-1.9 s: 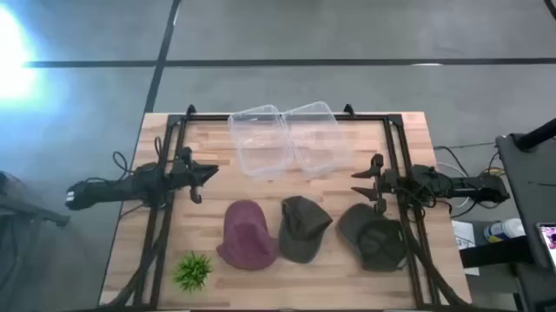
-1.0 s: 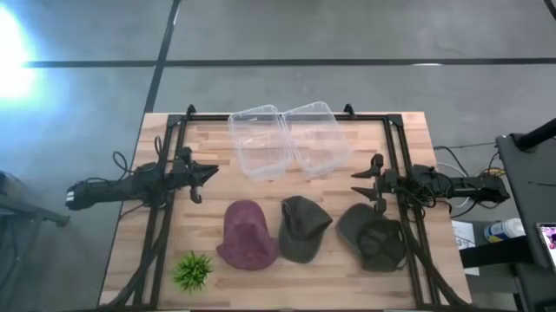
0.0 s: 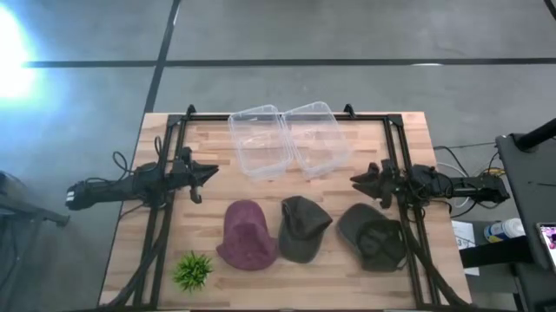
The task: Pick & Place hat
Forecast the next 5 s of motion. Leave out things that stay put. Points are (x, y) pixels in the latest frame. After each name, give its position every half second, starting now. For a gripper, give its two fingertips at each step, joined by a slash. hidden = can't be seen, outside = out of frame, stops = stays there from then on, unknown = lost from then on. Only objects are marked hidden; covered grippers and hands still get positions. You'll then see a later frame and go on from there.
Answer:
black baseball cap: (374, 238) (374, 238) (374, 238) (374, 238) (374, 238) (370, 235) (332, 159) (319, 115) (316, 138) stops
robot's right gripper: (352, 185)/(350, 180) (353, 198)/(350, 195) (351, 200)/(355, 195) (360, 212)/(366, 203) (364, 223)/(367, 213) (359, 216)/(359, 216) (349, 139)/(349, 139) (339, 108)/(339, 108) (320, 121)/(325, 120) (333, 176)/(340, 174) (324, 229)/(332, 227)

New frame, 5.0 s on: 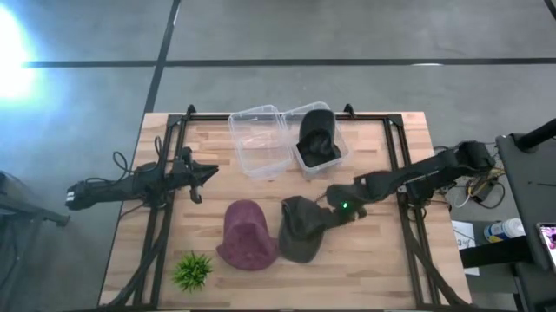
dark gray baseball cap: (304, 229) (301, 229) (308, 198) (322, 146) (330, 107) (317, 125) (313, 135) stops
robot's left gripper: (217, 168)/(218, 169) (218, 168)/(218, 170) (218, 168)/(219, 170) (218, 168)/(219, 170) (218, 168)/(219, 170) (218, 168)/(219, 170) (218, 168)/(219, 170) (211, 158)/(210, 159) (221, 177)/(222, 177) (229, 198)/(230, 199) (238, 196)/(238, 198)
robot's right gripper: (324, 229)/(332, 227) (312, 238)/(319, 237) (315, 233)/(315, 233) (335, 161)/(335, 161) (335, 120)/(335, 120) (324, 145)/(326, 145) (308, 138)/(317, 135) (306, 147)/(313, 141) (305, 150)/(312, 144) (307, 152)/(314, 146) (308, 155)/(314, 149)

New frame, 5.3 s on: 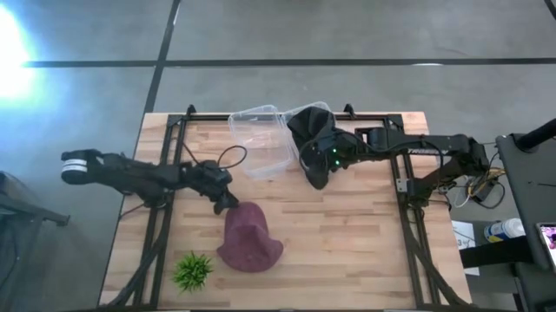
maroon baseball cap: (249, 238) (251, 244) (255, 252) (257, 257) (260, 264) (262, 269) (268, 259) (267, 229) (263, 187) (258, 145) (259, 146)
robot's left gripper: (239, 201)/(240, 205) (239, 211)/(238, 216) (240, 220)/(238, 224) (240, 225)/(238, 228) (244, 231)/(242, 234) (244, 237)/(244, 239) (243, 237)/(243, 237) (238, 167)/(238, 167) (218, 134)/(218, 134) (241, 142)/(243, 142) (241, 130)/(247, 133)
robot's right gripper: (306, 171)/(311, 164) (307, 193)/(311, 185) (307, 195)/(311, 188) (307, 192)/(311, 185) (306, 190)/(311, 183) (306, 189)/(311, 181) (307, 188)/(311, 180) (316, 168)/(320, 160) (334, 143)/(340, 135) (337, 146)/(343, 137) (342, 153)/(346, 143)

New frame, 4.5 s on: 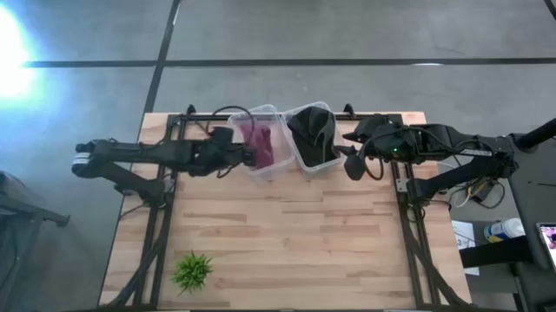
robot's left gripper: (241, 142)/(243, 142) (241, 130)/(247, 133) (227, 138)/(230, 143) (222, 163)/(222, 169) (219, 173)/(218, 178) (223, 177)/(223, 182) (220, 173)/(220, 179) stops
robot's right gripper: (337, 146)/(343, 137) (342, 153)/(346, 143) (373, 145)/(378, 137) (383, 154)/(387, 148) (374, 161)/(376, 154) (364, 170)/(367, 163) (359, 179)/(362, 172) (358, 184)/(361, 177) (358, 185)/(361, 177) (358, 185)/(361, 177) (363, 193)/(360, 183)

